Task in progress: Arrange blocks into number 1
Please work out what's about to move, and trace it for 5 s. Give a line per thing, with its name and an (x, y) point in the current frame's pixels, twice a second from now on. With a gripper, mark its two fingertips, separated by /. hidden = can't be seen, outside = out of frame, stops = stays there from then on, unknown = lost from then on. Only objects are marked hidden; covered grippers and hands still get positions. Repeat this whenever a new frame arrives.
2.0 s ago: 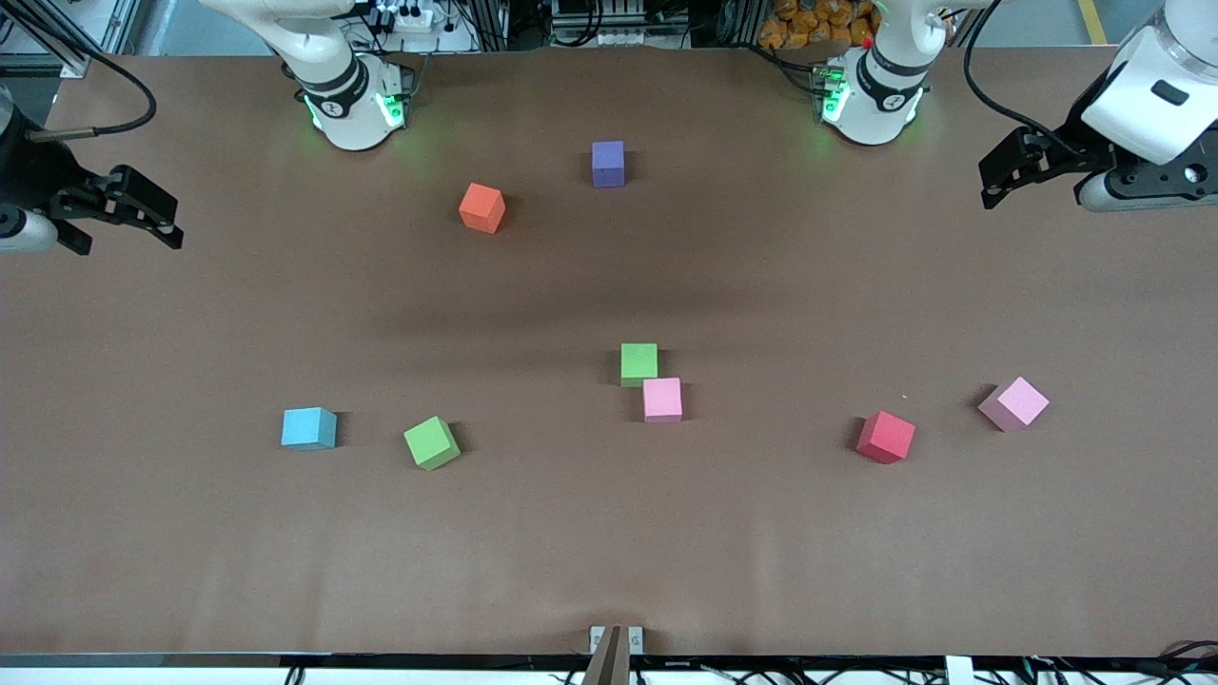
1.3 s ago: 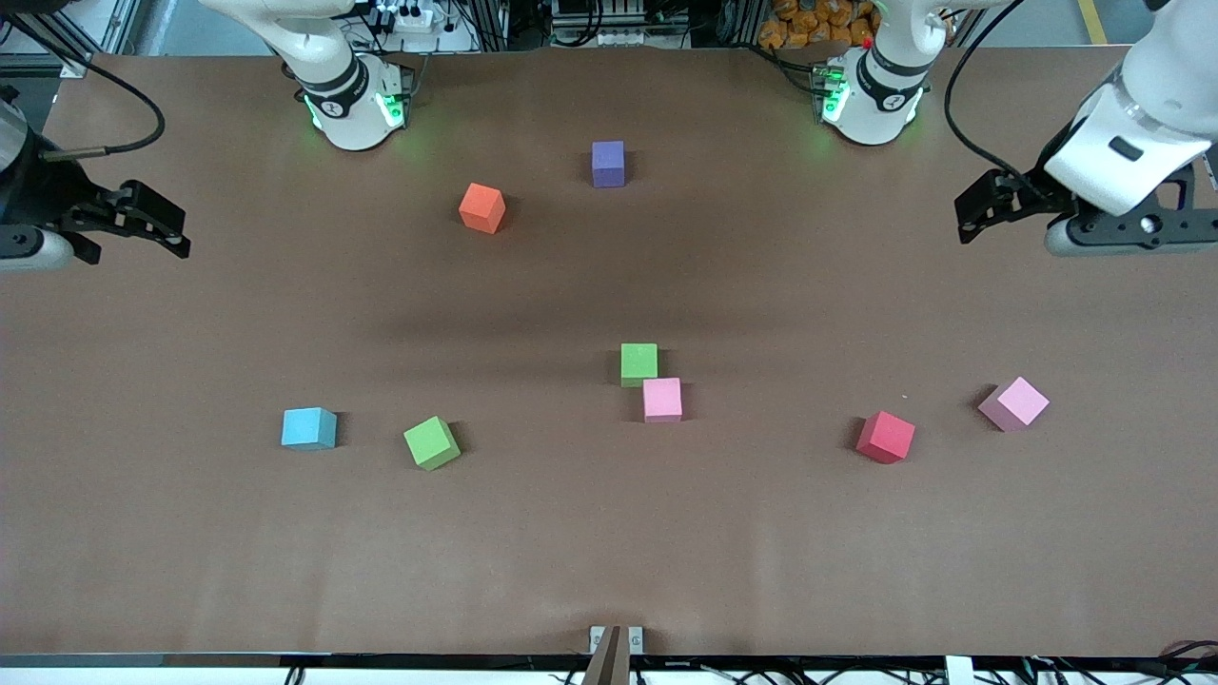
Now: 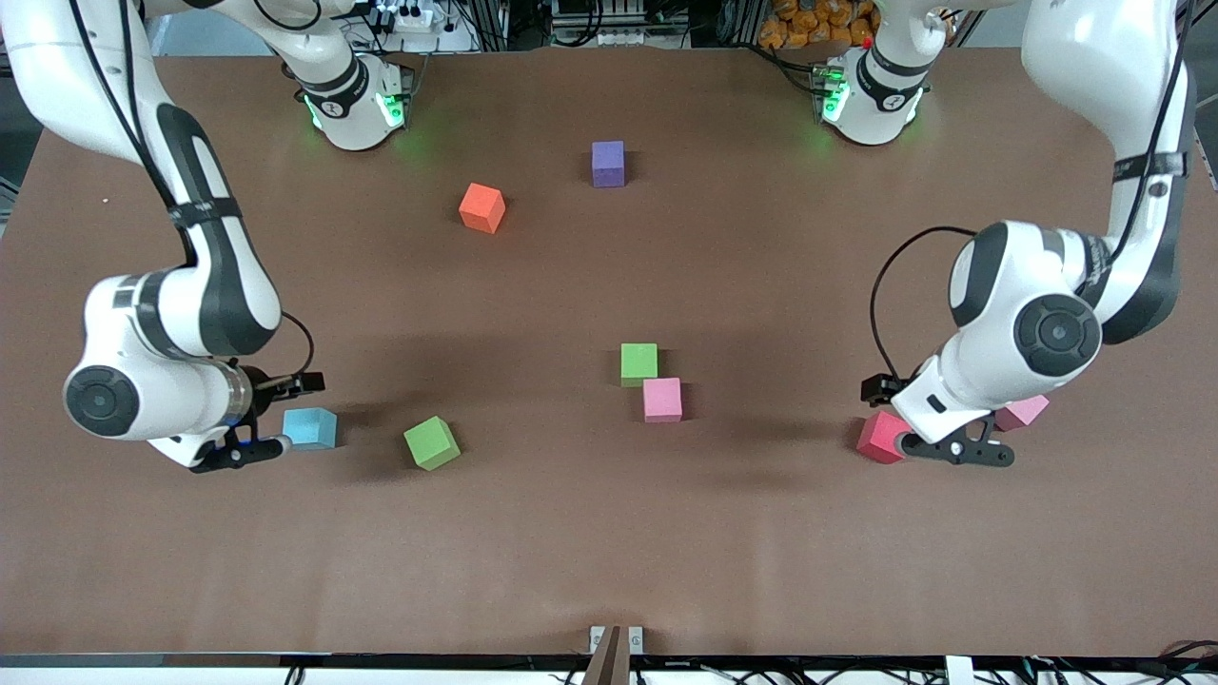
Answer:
robot's left gripper: (874, 401)/(937, 408) (865, 426)/(921, 441) (860, 426)/(911, 449) (859, 429)/(904, 451) (837, 423)/(869, 435) (707, 351)/(739, 354) (618, 259)/(649, 258) (591, 220)/(621, 218) (592, 205)/(621, 204) (593, 194)/(622, 193) (591, 192)/(619, 191)
robot's right gripper: (262, 395)/(317, 384) (262, 435)/(317, 421) (254, 437)/(306, 426) (261, 437)/(313, 427) (267, 438)/(317, 430) (274, 435)/(323, 428) (290, 428)/(331, 423) (296, 428)/(327, 424) (301, 427)/(332, 424) (310, 427)/(340, 424) (321, 427)/(351, 422)

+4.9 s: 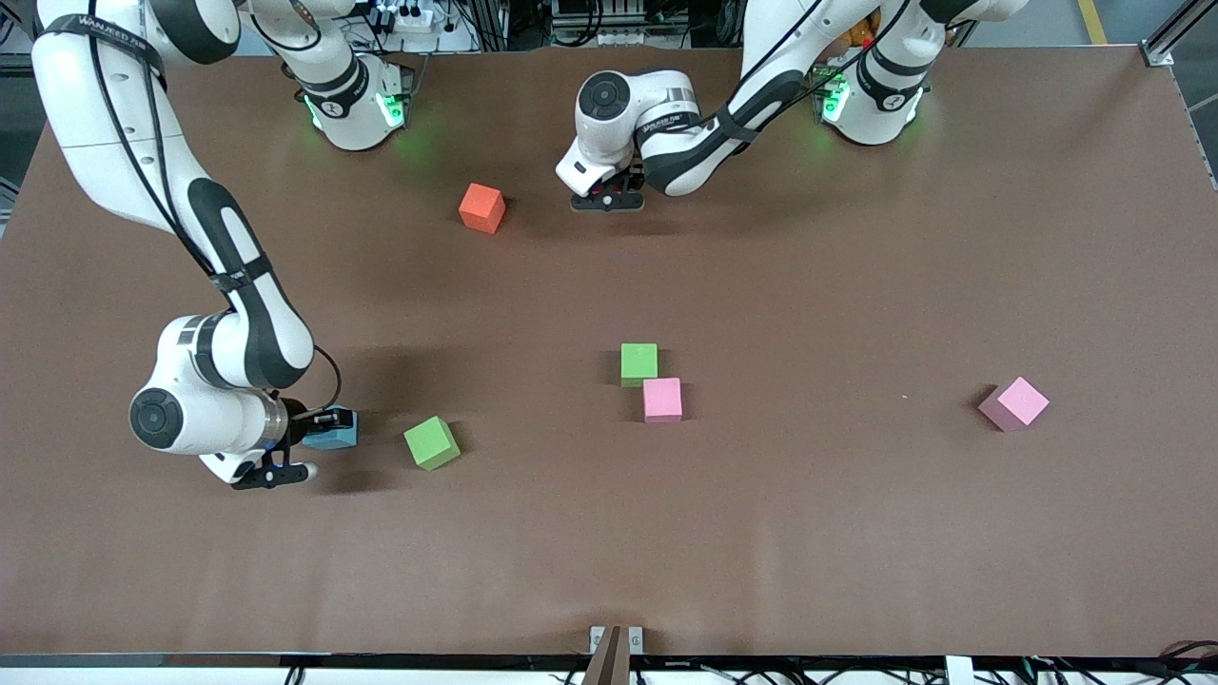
light blue cube: (329, 426) (336, 426) (360, 422) (417, 388) (533, 340) (603, 272) hidden hidden (605, 221) stops
robot's left gripper: (591, 192)/(619, 191) (580, 197)/(625, 196) (606, 247)/(658, 244) (695, 339)/(750, 339) (718, 384)/(774, 384) (684, 395)/(738, 393) (658, 391)/(711, 390) (627, 371)/(679, 368) (624, 368)/(674, 362) (614, 360)/(663, 353) (619, 362)/(652, 358)
robot's right gripper: (319, 427)/(349, 423) (325, 427)/(355, 422) (350, 425)/(381, 420) (398, 387)/(431, 384) (518, 327)/(551, 326) (592, 251)/(623, 253) (596, 217)/(625, 219) (593, 215)/(623, 217) (590, 201)/(634, 210) (577, 224)/(622, 234) (521, 297)/(571, 304)

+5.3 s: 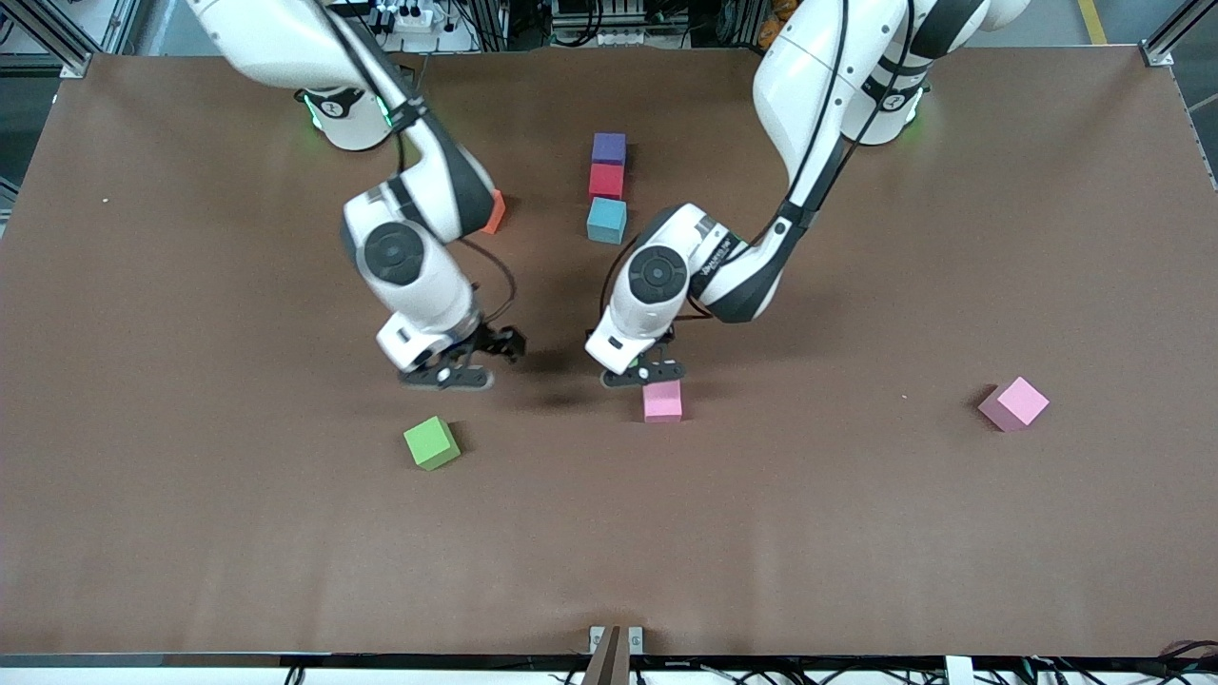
green cube: (432, 443) (432, 443) (432, 443) (432, 443) (437, 441) (451, 434) (468, 422) (512, 372) (557, 321) (590, 285) (594, 284)
robot's left gripper: (607, 353)/(638, 349) (582, 292)/(612, 289) (591, 262)/(621, 260) (590, 260)/(620, 259) (582, 251)/(612, 249) (581, 248)/(611, 246) (577, 246)/(617, 245) (587, 262)/(641, 259) (715, 316)/(778, 309) (806, 343)/(872, 338) (921, 319)/(995, 314)
robot's right gripper: (462, 354)/(515, 356) (413, 439)/(466, 427) (397, 459)/(448, 440) (406, 460)/(456, 440) (415, 451)/(455, 436) (447, 430)/(479, 423) (450, 427)/(481, 422) (507, 397)/(538, 397) (574, 318)/(605, 317) (578, 288)/(608, 287) (577, 278)/(616, 279)

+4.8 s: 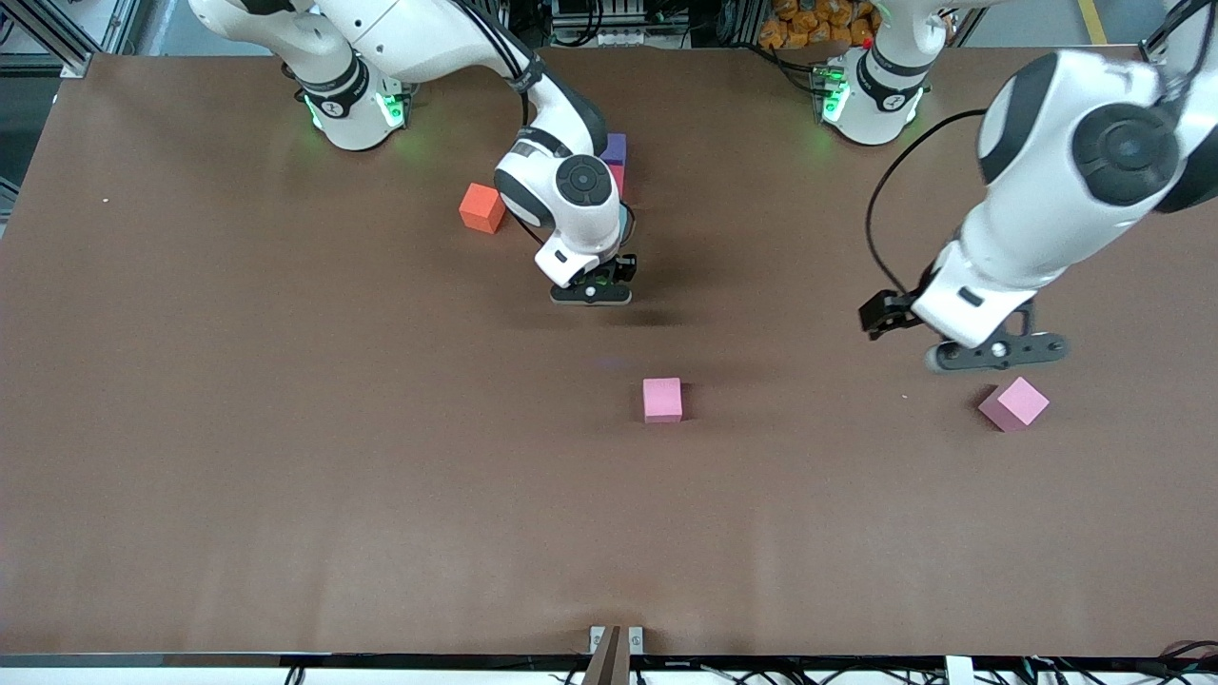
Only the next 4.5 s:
robot's left gripper: (874, 334)/(944, 327) (959, 301)/(1035, 296) (969, 273)/(1050, 269) (1016, 220)/(1102, 213) (1023, 206)/(1109, 198) (1022, 205)/(1108, 198) (1018, 204)/(1104, 197) (1017, 200)/(1103, 194) (1016, 198)/(1103, 192) (1007, 193)/(1092, 188)
robot's right gripper: (582, 283)/(612, 283) (559, 294)/(607, 296) (428, 371)/(480, 370) (291, 374)/(347, 366) (304, 330)/(360, 322) (253, 317)/(319, 309) (153, 300)/(228, 288) (51, 286)/(135, 277) (49, 287)/(131, 285) (70, 287)/(147, 282)

